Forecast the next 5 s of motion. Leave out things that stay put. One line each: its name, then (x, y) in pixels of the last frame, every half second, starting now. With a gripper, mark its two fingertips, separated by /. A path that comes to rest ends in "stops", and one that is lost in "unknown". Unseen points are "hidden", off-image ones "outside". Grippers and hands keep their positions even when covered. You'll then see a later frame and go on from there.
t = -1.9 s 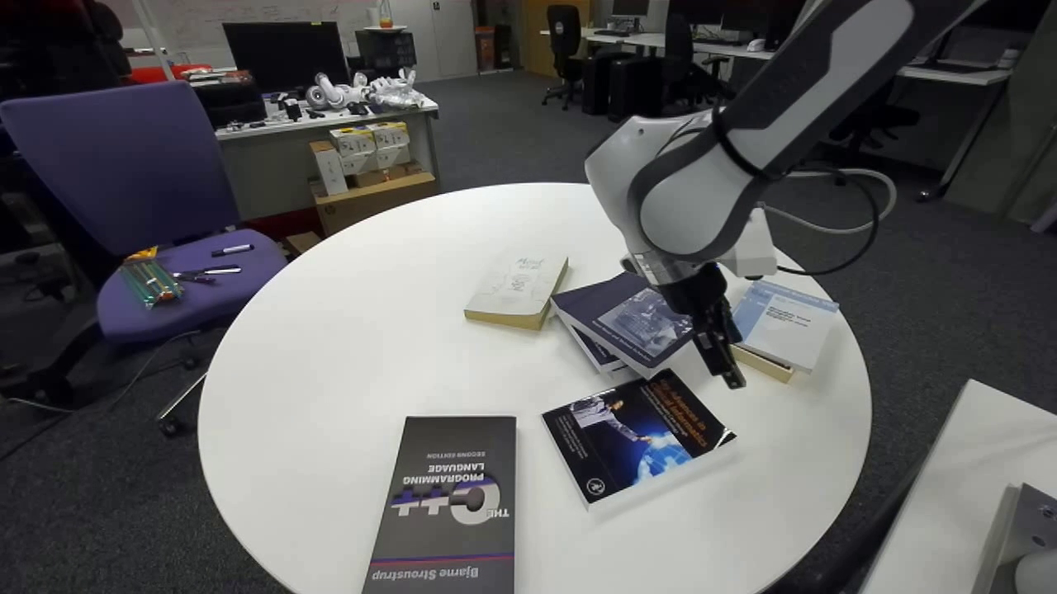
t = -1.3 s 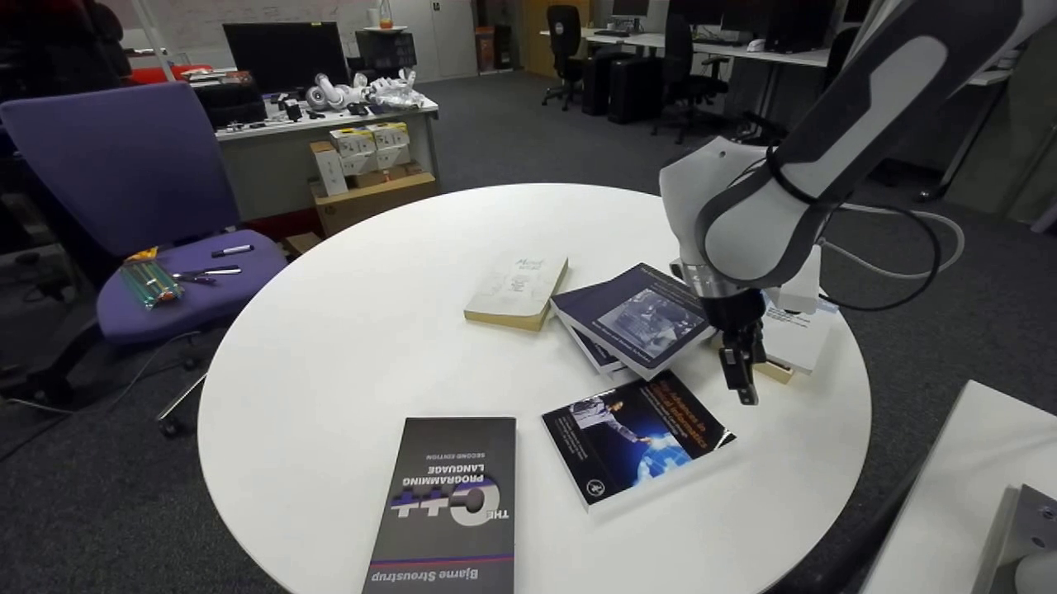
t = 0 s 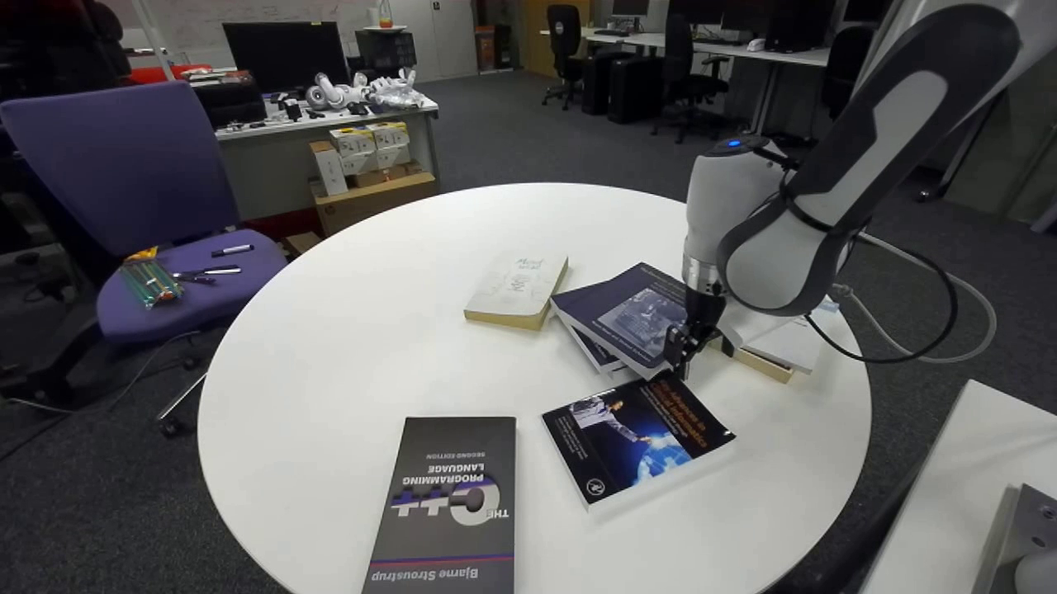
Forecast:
gripper: (724, 354)/(682, 376) (721, 350)/(673, 366) (724, 353)/(673, 366) (712, 361)/(661, 373) (696, 359)/(646, 371) (686, 358)/(636, 369) (679, 358)/(630, 369) (653, 368)/(605, 384) (621, 328)/(573, 342) (585, 324)/(539, 338) (571, 354)/(527, 370)

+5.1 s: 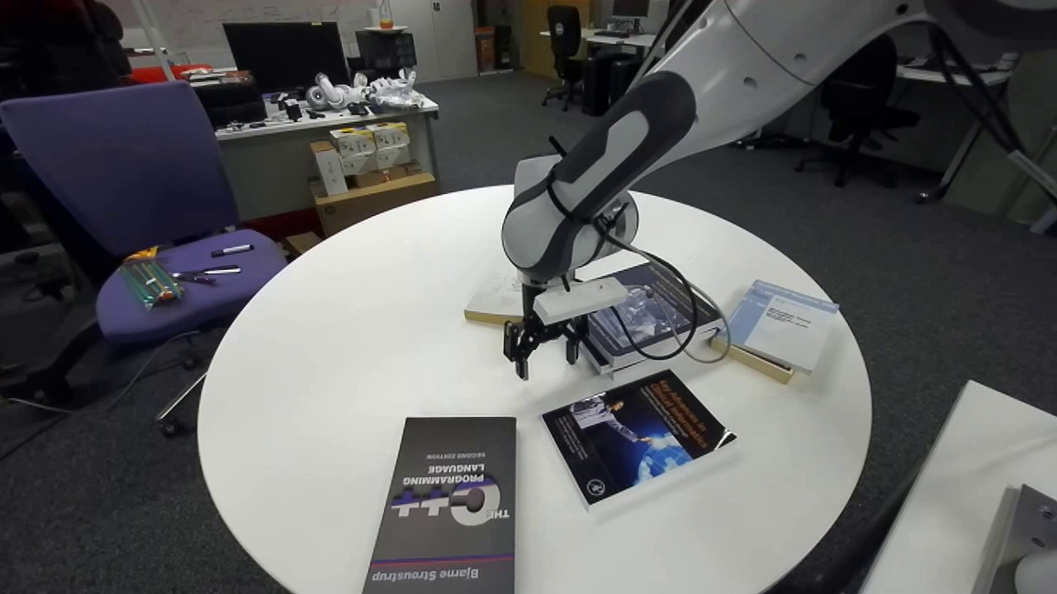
gripper: (570, 361)/(526, 377) (575, 352)/(532, 366) (581, 349)/(539, 362) (562, 322)/(519, 336) (637, 262)/(594, 276) (725, 251)/(683, 270) (766, 253)/(722, 274) (791, 256)/(746, 279) (765, 284)/(721, 301) (751, 273)/(707, 285) (739, 285)/(694, 291)

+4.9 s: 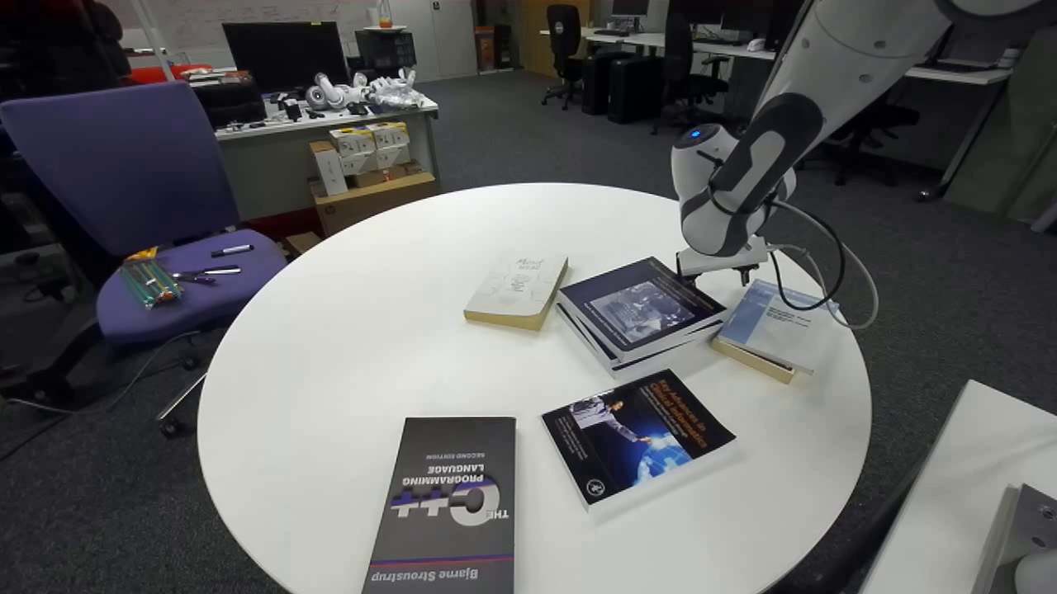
gripper: (741, 282)/(697, 290) (729, 290)/(684, 294) (736, 276)/(689, 284) (717, 236)/(667, 253) (639, 289)/(591, 303) (598, 338)/(558, 353) (583, 340)/(546, 356) (573, 331)/(536, 346) (574, 333)/(537, 346) (575, 323)/(537, 334) (596, 334)/(557, 347)

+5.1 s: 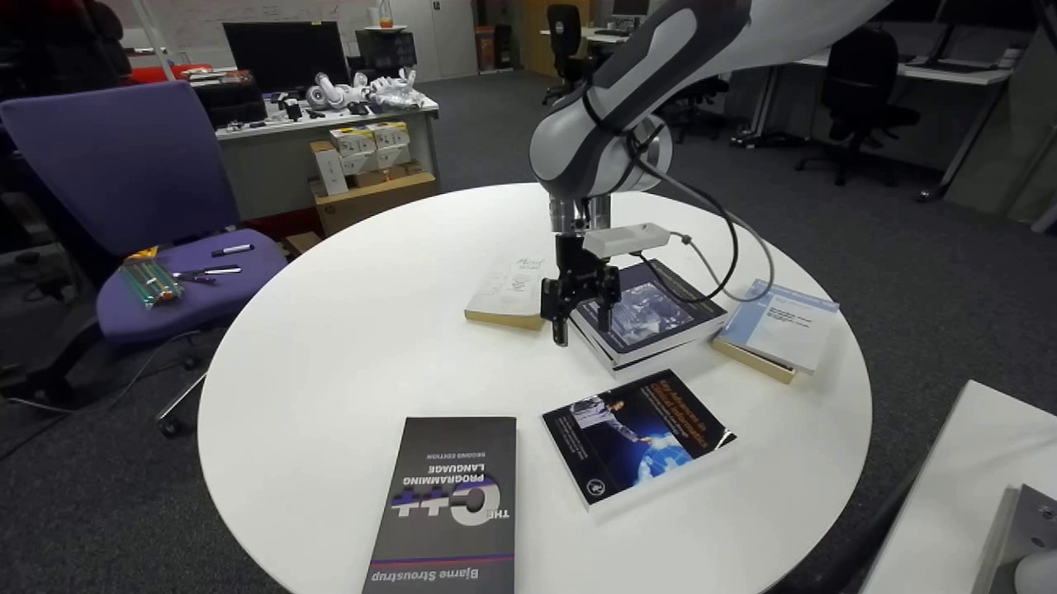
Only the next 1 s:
gripper: (604, 330)/(565, 345) (682, 256)/(654, 287) (703, 224)/(682, 263)

